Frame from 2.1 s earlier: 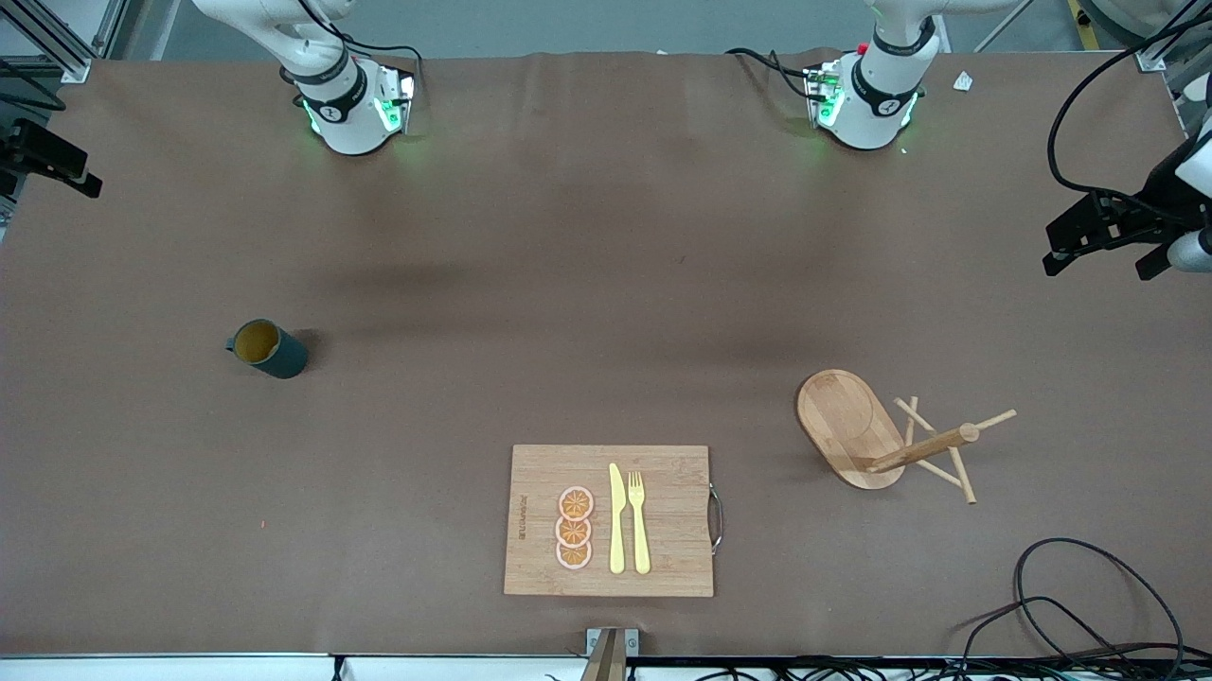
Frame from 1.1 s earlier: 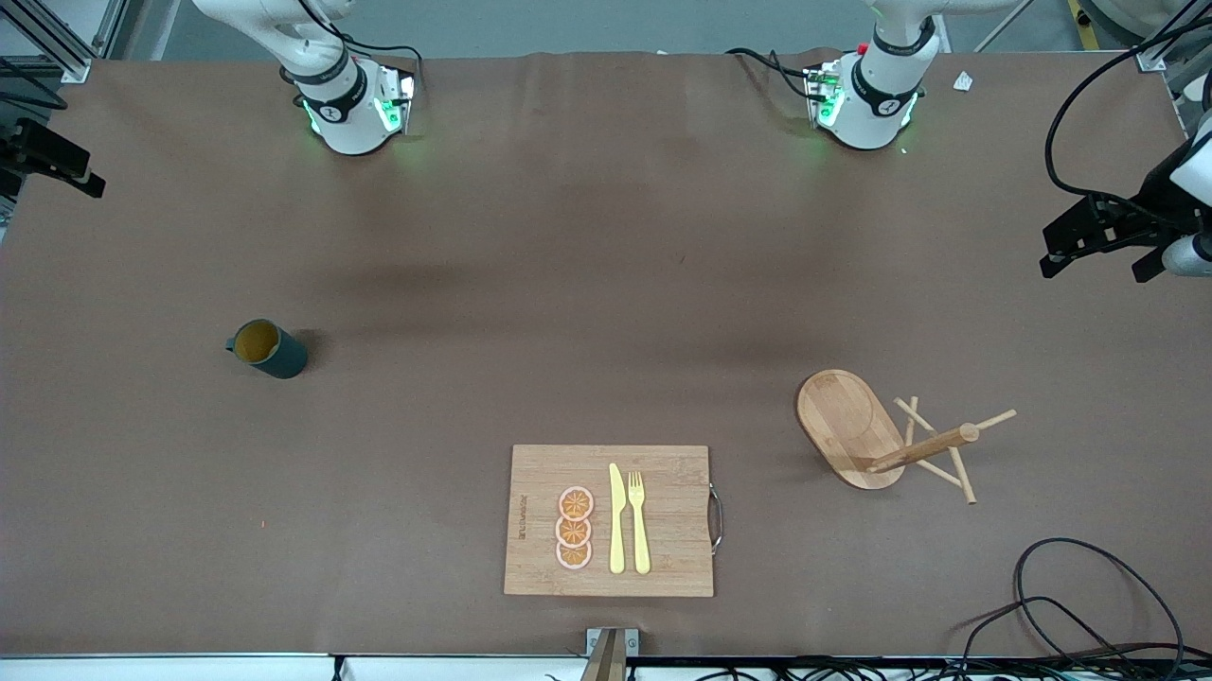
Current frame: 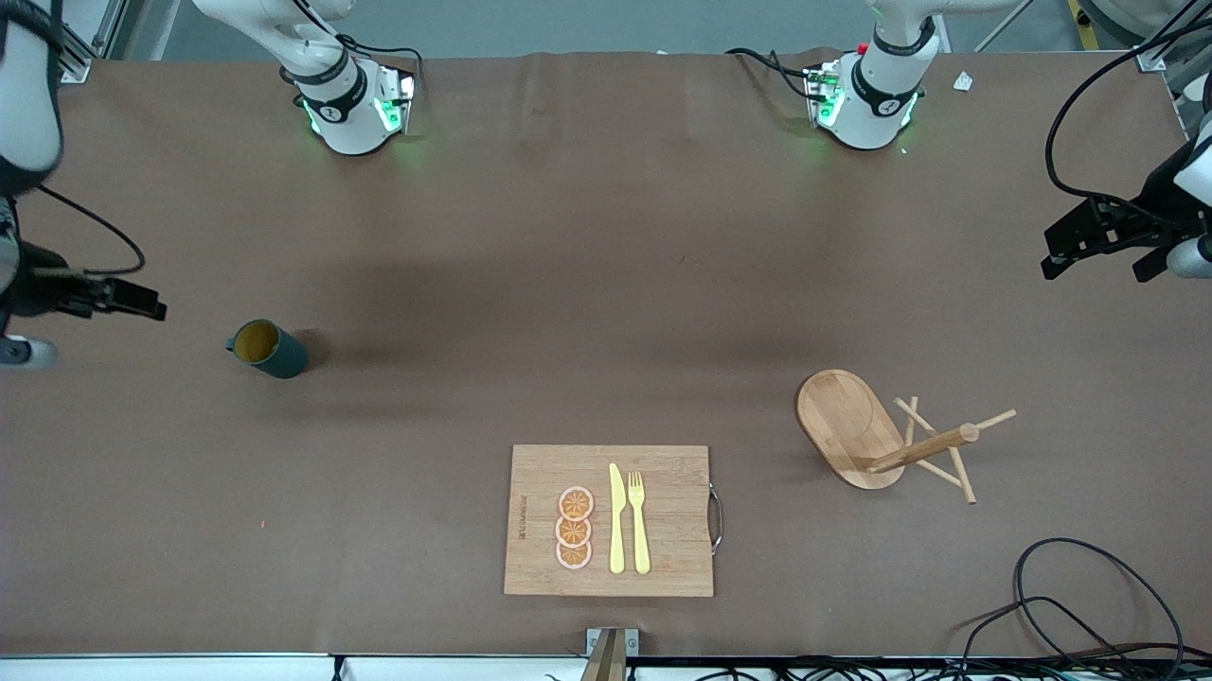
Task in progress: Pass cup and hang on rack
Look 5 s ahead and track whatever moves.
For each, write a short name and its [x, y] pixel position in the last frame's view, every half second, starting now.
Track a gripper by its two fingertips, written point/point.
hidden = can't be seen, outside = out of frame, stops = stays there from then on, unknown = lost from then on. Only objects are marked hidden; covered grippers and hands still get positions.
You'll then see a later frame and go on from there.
dark teal mug: [269, 348] [270, 348] [272, 348] [278, 347] [313, 341] [452, 326] [558, 317] [609, 323] [620, 320] stops
robot's left gripper: [1049, 273]/[1133, 275] [1048, 273]/[1133, 275] [1048, 273]/[1133, 275] [1049, 273]/[1133, 275] [1051, 273]/[1135, 275] [1052, 274]/[1137, 276] [1052, 275]/[1136, 277] [1017, 292]/[1097, 292] [919, 293]/[988, 269] [827, 300]/[890, 267] [748, 295]/[808, 260]
robot's right gripper: [93, 312]/[161, 314] [160, 364]/[217, 353] [203, 369]/[250, 350] [240, 361]/[255, 353] [269, 355]/[271, 354] [419, 333]/[421, 333] [540, 312]/[543, 312] [589, 325]/[591, 325] [600, 318]/[602, 318] [593, 317]/[617, 318] [555, 331]/[609, 327]

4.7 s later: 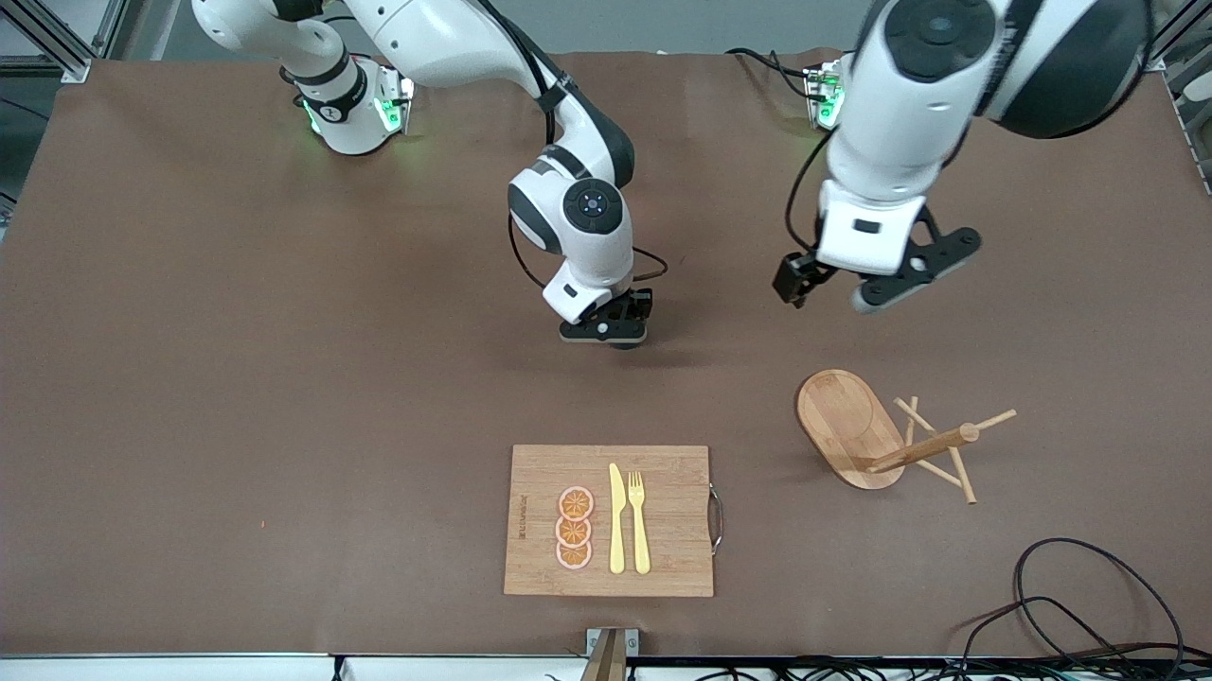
robot's left gripper: [796, 300]/[857, 267] [732, 291]/[790, 256] [656, 278]/[707, 241] [596, 293]/[636, 257] [588, 308]/[623, 273] [584, 318]/[618, 285] [587, 324]/[619, 292] [585, 320]/[619, 290] [585, 321]/[619, 292] [591, 323]/[619, 299] [604, 318]/[612, 311]
robot's right gripper: [591, 321]/[628, 321] [499, 337]/[557, 334] [291, 364]/[353, 361] [154, 356]/[221, 364] [87, 326]/[156, 335] [80, 328]/[151, 336] [83, 323]/[154, 329] [73, 310]/[147, 316] [53, 265]/[129, 272] [50, 232]/[128, 240] [37, 199]/[117, 206]

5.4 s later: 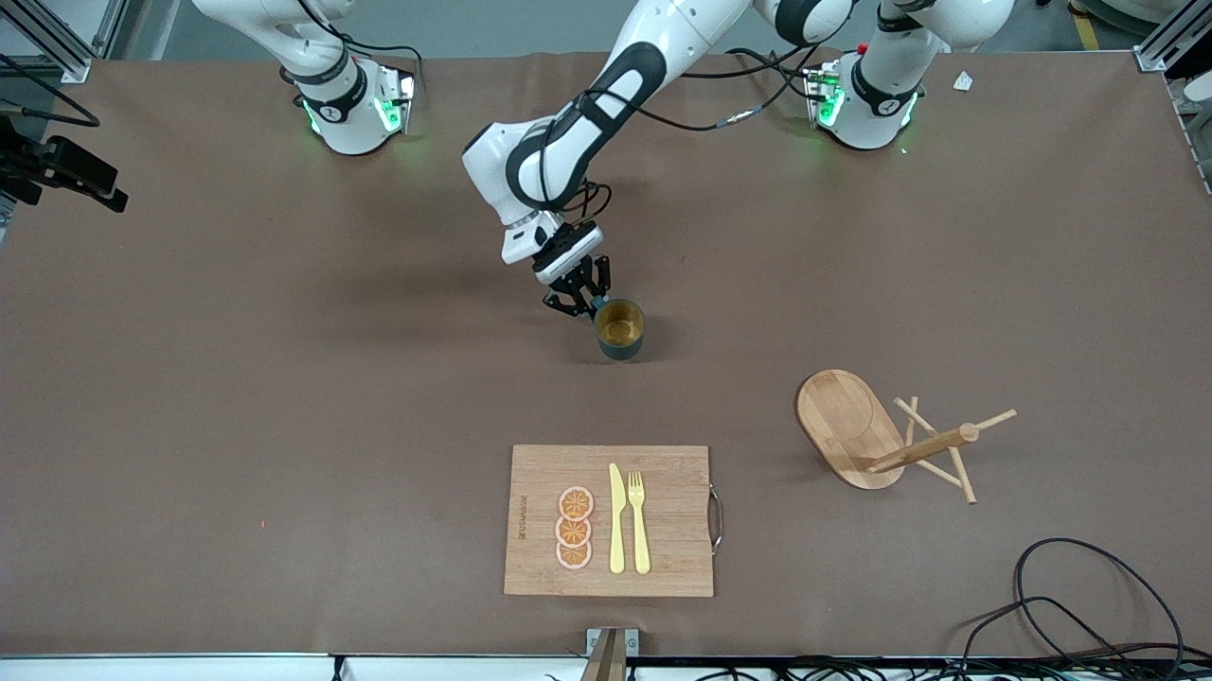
dark teal mug: [617, 327] [629, 324] [647, 330] [699, 354] [765, 370] [828, 381] [868, 384] [883, 389] [900, 392] [908, 397] [899, 409]
robot's left gripper: [600, 322]/[608, 315] [596, 310]/[604, 302] [602, 311]/[610, 301] [660, 325]/[667, 314] [740, 345]/[745, 334] [826, 347]/[828, 337] [863, 349]/[863, 341] [885, 353]/[883, 346] [903, 355]/[901, 349] [916, 360]/[913, 354] [925, 369]/[916, 355]

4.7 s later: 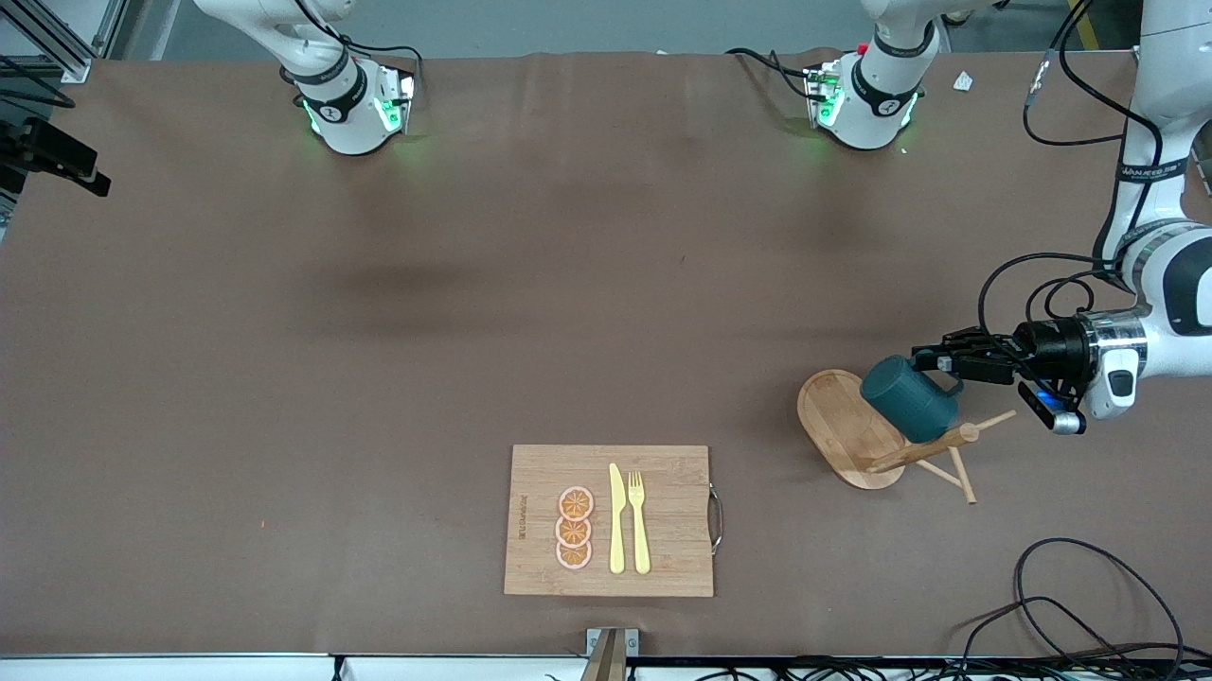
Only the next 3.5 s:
robot's left gripper: [917, 362]/[913, 356] [942, 375]/[927, 354] [1019, 356]/[1012, 324] [998, 308]/[1037, 285] [983, 289]/[1058, 277] [972, 296]/[1050, 293] [1011, 289]/[1090, 281] [1017, 255]/[1097, 250]

